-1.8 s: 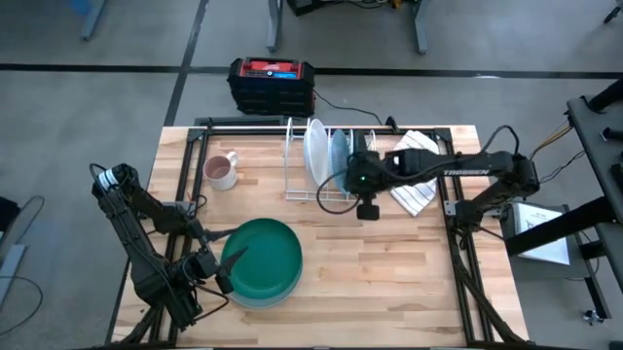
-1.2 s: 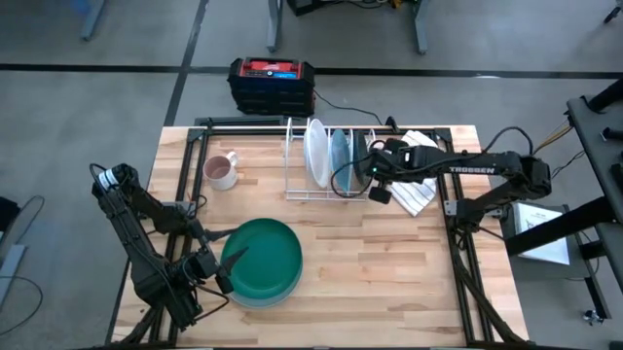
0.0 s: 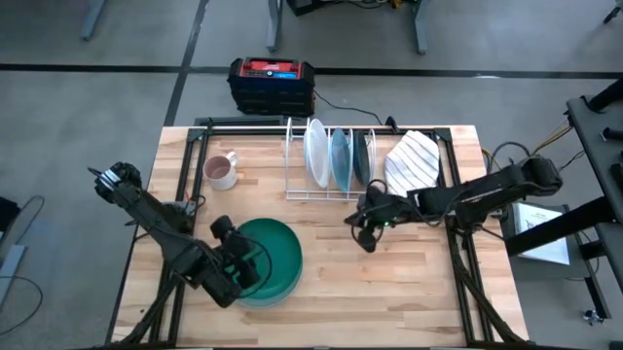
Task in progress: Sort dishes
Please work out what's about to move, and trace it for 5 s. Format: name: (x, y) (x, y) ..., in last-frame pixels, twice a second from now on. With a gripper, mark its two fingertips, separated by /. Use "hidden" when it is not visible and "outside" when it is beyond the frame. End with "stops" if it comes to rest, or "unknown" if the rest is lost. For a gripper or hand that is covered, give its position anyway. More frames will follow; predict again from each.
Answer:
green plate: (261, 259) (261, 259) (262, 259) (263, 259) (265, 259) (268, 259) (279, 266) (288, 254) (309, 216) (324, 177) (327, 149)
light blue plate: (262, 265) (262, 265) (262, 265) (263, 265) (264, 263) (265, 263) (279, 267) stops
robot's left gripper: (254, 234)/(262, 249) (249, 258)/(255, 273) (248, 261)/(254, 275) (242, 268)/(249, 283) (239, 269)/(246, 282) (242, 266)/(249, 280) (245, 269)/(252, 283) (236, 269)/(244, 285) (239, 277)/(244, 294) stops
robot's right gripper: (345, 221)/(345, 221) (321, 238)/(321, 238) (298, 245)/(302, 238) (286, 248)/(293, 237) (297, 242)/(306, 231) (298, 242)/(304, 235) (300, 232)/(300, 232) (301, 220)/(301, 220) (324, 184)/(324, 184) (339, 164)/(339, 164) (332, 166)/(332, 166)

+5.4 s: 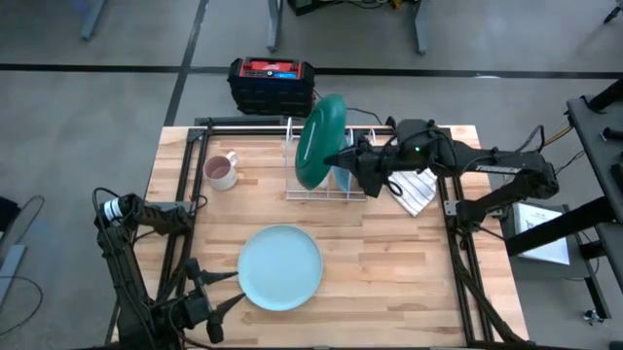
green plate: (321, 142) (317, 134) (311, 132) (307, 141) (303, 147) (301, 151) (299, 156) (297, 155) (298, 147) stops
robot's left gripper: (239, 274)/(246, 293) (244, 269)/(252, 288) (249, 261)/(258, 280) (249, 261)/(258, 280) (249, 262)/(258, 280) (249, 262)/(258, 280) (250, 261)/(258, 279) (250, 261)/(258, 279) (250, 261)/(258, 279) (251, 259)/(260, 276) (256, 245)/(265, 261)
robot's right gripper: (325, 161)/(325, 161) (324, 153)/(324, 153) (314, 150)/(314, 150) (305, 157)/(305, 157) (300, 164)/(300, 164) (299, 163)/(299, 163) (300, 162)/(298, 163) (299, 157)/(295, 156) (302, 143)/(297, 142) (315, 121)/(315, 114) (335, 132)/(336, 127)

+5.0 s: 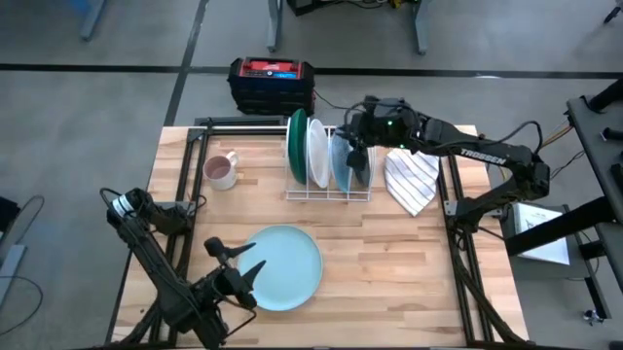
robot's left gripper: (256, 245)/(265, 261) (252, 241)/(261, 256) (244, 252)/(253, 266) (248, 265)/(256, 279) (251, 269)/(259, 283) (253, 270)/(260, 284) (253, 269)/(260, 283) stops
robot's right gripper: (335, 132)/(336, 127) (336, 172)/(336, 170) (334, 204)/(335, 202) (338, 230)/(339, 228) (330, 247)/(332, 244) (322, 250)/(326, 244) (319, 254)/(325, 247) (319, 255)/(325, 247) (318, 254)/(325, 245) (308, 259)/(314, 251) (305, 260)/(308, 255)

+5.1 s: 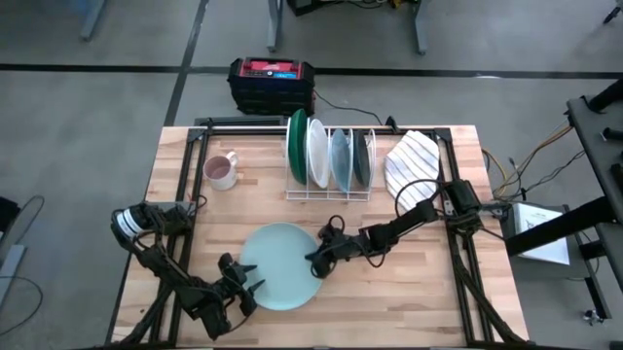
light blue plate: (281, 266) (288, 257) (298, 247) (316, 229) (326, 197) (335, 150) (333, 123) (328, 101) (326, 102) (324, 103) (324, 108)
robot's left gripper: (257, 267)/(264, 280) (254, 271)/(261, 285) (255, 272)/(263, 288) (254, 271)/(262, 286) (254, 273)/(261, 288) (248, 262)/(257, 276) (242, 250)/(252, 263) (245, 244)/(256, 256) stops
robot's right gripper: (306, 258)/(307, 255) (307, 252)/(307, 251) (324, 237)/(324, 236) (345, 219)/(345, 219) (351, 191)/(351, 190) (351, 154)/(351, 153) (346, 127)/(346, 127) (335, 113)/(335, 113) (327, 115)/(327, 115) stops

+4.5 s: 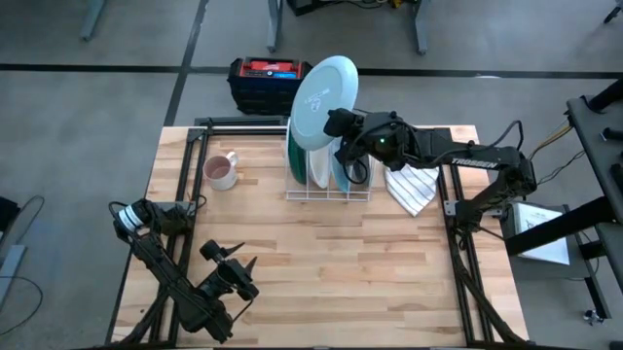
light blue plate: (324, 103) (324, 108) (320, 116) (312, 128) (307, 137) (304, 142) (300, 148) (296, 151) stops
robot's right gripper: (330, 113)/(330, 113) (328, 116)/(328, 116) (325, 122)/(325, 122) (314, 135)/(314, 135) (308, 144)/(308, 144) (304, 151)/(304, 151) (303, 154)/(301, 154) (300, 152)/(296, 152) (296, 145)/(292, 145) (313, 117)/(313, 115) (319, 125)/(319, 125)

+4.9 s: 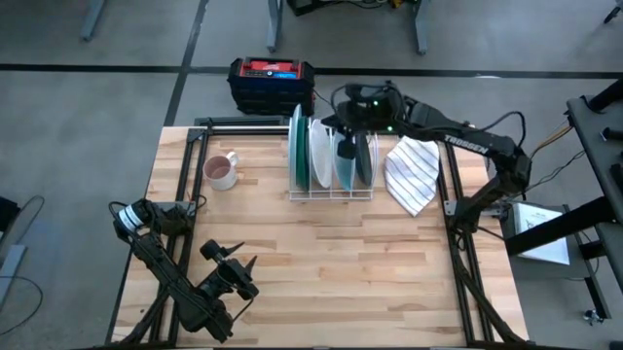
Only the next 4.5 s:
robot's left gripper: (245, 242)/(256, 255) (245, 242)/(256, 255) (245, 242)/(256, 255) (245, 242)/(256, 255) (245, 242)/(256, 255) (245, 242)/(256, 255) (258, 243)/(269, 258) (289, 268)/(297, 286) (308, 255)/(312, 272) (334, 253)/(331, 270)
robot's right gripper: (321, 124)/(321, 124) (305, 131)/(305, 131) (300, 135)/(300, 135) (303, 133)/(303, 133) (308, 133)/(308, 133) (315, 131)/(315, 131) (333, 149)/(333, 149) (361, 180)/(361, 180) (372, 191)/(372, 191) (369, 198)/(369, 198)

